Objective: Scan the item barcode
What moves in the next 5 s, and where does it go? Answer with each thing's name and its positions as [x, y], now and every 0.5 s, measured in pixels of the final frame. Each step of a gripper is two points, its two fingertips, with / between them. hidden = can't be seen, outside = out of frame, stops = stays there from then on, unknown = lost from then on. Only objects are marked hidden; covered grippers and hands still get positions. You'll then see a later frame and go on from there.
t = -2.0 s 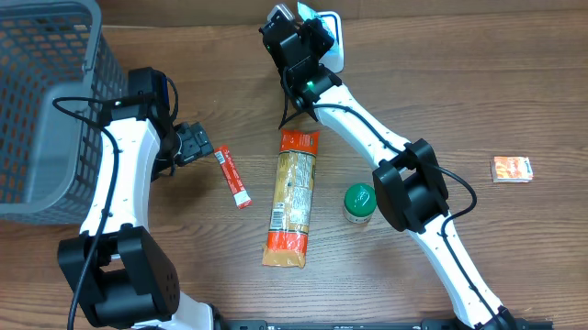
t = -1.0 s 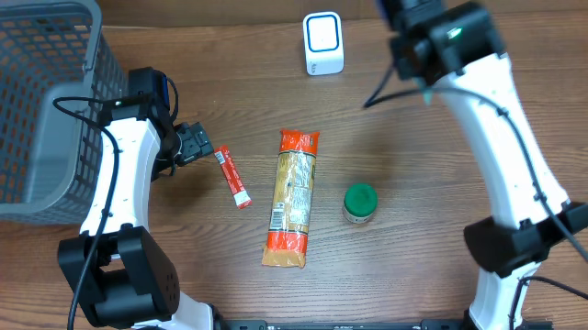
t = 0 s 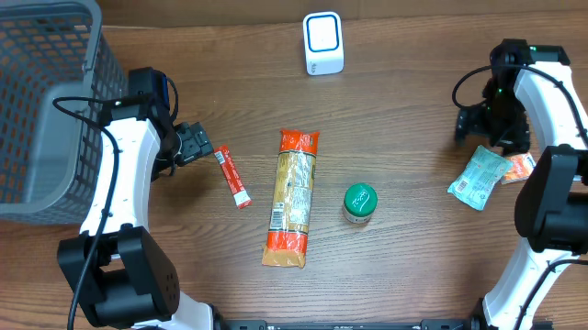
robot's right gripper: [452, 147]/[493, 154] [406, 149]/[429, 158] [380, 149]/[427, 152] [367, 160]/[415, 165] [348, 179]/[392, 183] [334, 184]/[379, 187] [339, 188]/[385, 192] [346, 195]/[379, 197] [345, 198]/[378, 194] [351, 208]/[380, 208] [339, 201]/[374, 195]

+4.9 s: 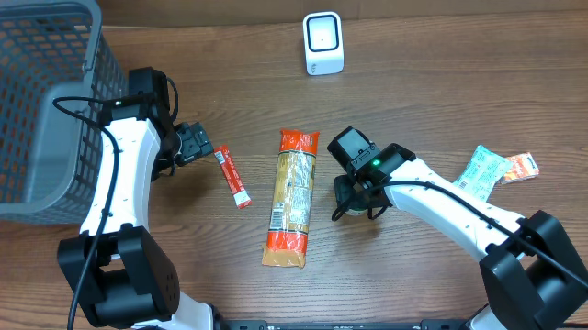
robot's right gripper: [343, 200]/[371, 196] [343, 201]/[372, 201] [331, 202]/[372, 196] [329, 203]/[368, 197] [328, 199]/[369, 195] [333, 194]/[367, 191] [342, 191]/[375, 188] [343, 194]/[377, 191] [346, 196]/[377, 192] stops

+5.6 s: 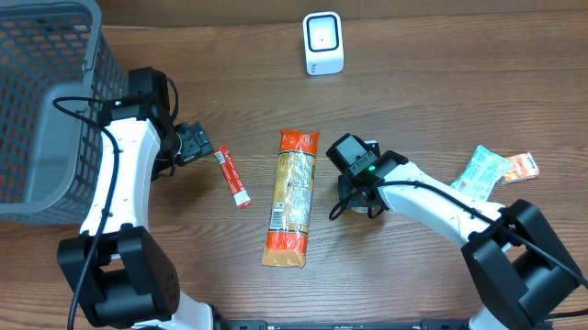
jar with green lid: [363, 193] [368, 198] hidden hidden [327, 14] [325, 9] [327, 8] hidden [431, 138] [431, 147] [430, 159]
robot's right gripper: [348, 196]/[376, 193] [351, 198]/[378, 195] [338, 137]/[370, 133] [323, 58]/[354, 55] [314, 27]/[341, 26] [315, 2]/[341, 3] [313, 9]/[337, 10] [325, 11]/[352, 12] [420, 111]/[453, 112] [411, 167]/[440, 168] [415, 170]/[444, 170]

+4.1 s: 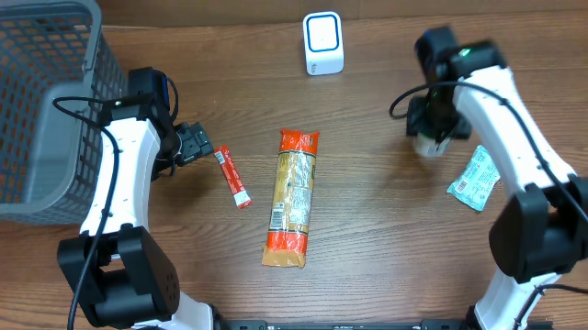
jar with green lid: [431, 138] [431, 150] [430, 162] [430, 171] stops
robot's right gripper: [416, 131]/[447, 132] [414, 170]/[443, 170] [415, 170]/[444, 170] [409, 171]/[453, 171] [409, 127]/[459, 133] [348, 145]/[391, 147] [297, 201]/[335, 192] [293, 212]/[330, 203] [288, 199]/[322, 197] [281, 207]/[283, 206] [272, 190]/[272, 190]

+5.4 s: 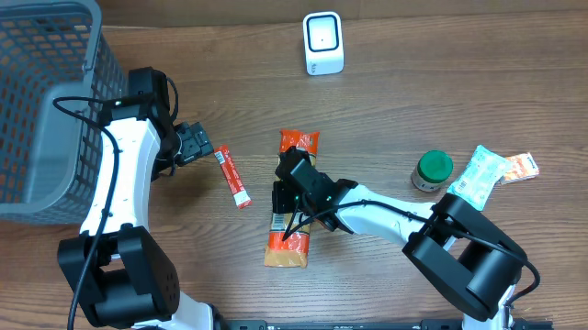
long spaghetti pack with orange ends: [293, 199] [315, 196] [333, 193] stops
robot's right gripper: [276, 196]/[276, 196] [301, 195]/[301, 195] [312, 196]/[312, 196] [324, 186]/[335, 185] [321, 146]/[364, 138] [337, 157]/[381, 146] [337, 189]/[377, 179] [321, 223]/[357, 212] [325, 200]/[365, 189] [318, 178]/[360, 165] [311, 193]/[350, 180]

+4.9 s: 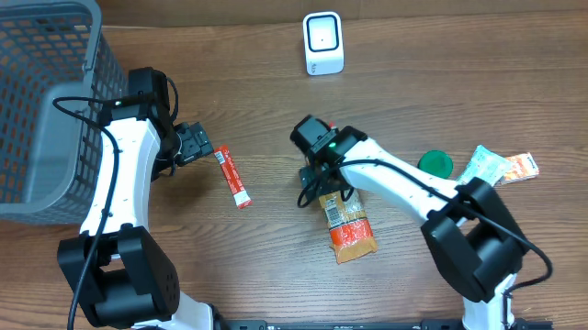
long spaghetti pack with orange ends: [336, 193] [336, 193] [335, 192] [336, 191] [336, 191] [337, 193] [338, 198] [338, 199] [339, 197] [341, 185] [348, 111]
robot's right gripper: [314, 190]/[354, 176] [310, 189]/[349, 175] [320, 187]/[339, 179] [322, 186]/[336, 179] [330, 186]/[341, 179] [324, 186]/[333, 179] [326, 193]/[334, 187] [324, 194]/[336, 186] [327, 192]/[335, 186] [333, 176]/[336, 173] [348, 95]/[353, 93]

